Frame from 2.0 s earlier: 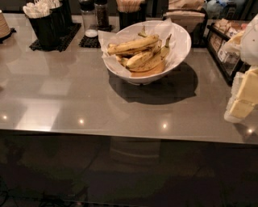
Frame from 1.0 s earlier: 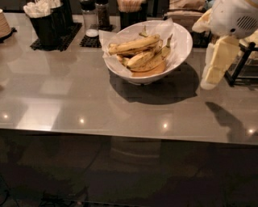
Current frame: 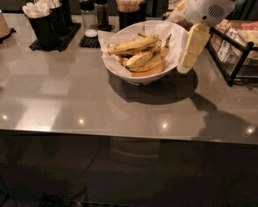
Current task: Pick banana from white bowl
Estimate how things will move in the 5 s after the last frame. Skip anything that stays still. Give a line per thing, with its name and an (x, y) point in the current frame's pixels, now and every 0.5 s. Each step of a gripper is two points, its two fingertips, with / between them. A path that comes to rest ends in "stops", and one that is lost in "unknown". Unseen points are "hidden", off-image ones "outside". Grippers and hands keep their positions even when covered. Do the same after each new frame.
robot gripper: (182, 70)/(170, 19) (168, 65)/(156, 18) (154, 61)/(141, 17) (148, 58)/(138, 17) (141, 55)/(135, 17) (137, 57)/(131, 20) (135, 57)/(129, 25) (134, 56)/(128, 23) (131, 51)/(125, 15) (132, 52)/(128, 16) (133, 50)/(129, 14)

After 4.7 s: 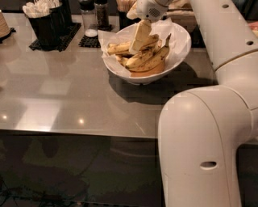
spotted yellow banana: (133, 45) (133, 45) (133, 45) (133, 45) (133, 45) (135, 42) (139, 38) (141, 38) (146, 30) (151, 16) (153, 18)
robot gripper: (133, 52)/(129, 16) (133, 51)/(128, 16) (131, 55)/(127, 21) (131, 54)/(126, 24) (130, 52)/(126, 30) (130, 48)/(129, 34) (137, 43)/(135, 32) (138, 43)/(137, 32) (141, 34)/(141, 23) (144, 21)/(146, 9) (146, 24)/(150, 11)

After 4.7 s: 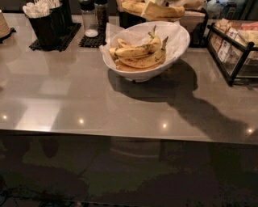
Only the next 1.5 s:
spotted yellow banana: (153, 11) (153, 22) (156, 45) (161, 73)
robot gripper: (145, 16)/(148, 4) (147, 28)/(151, 14) (152, 52)/(155, 36) (158, 81)/(161, 65)

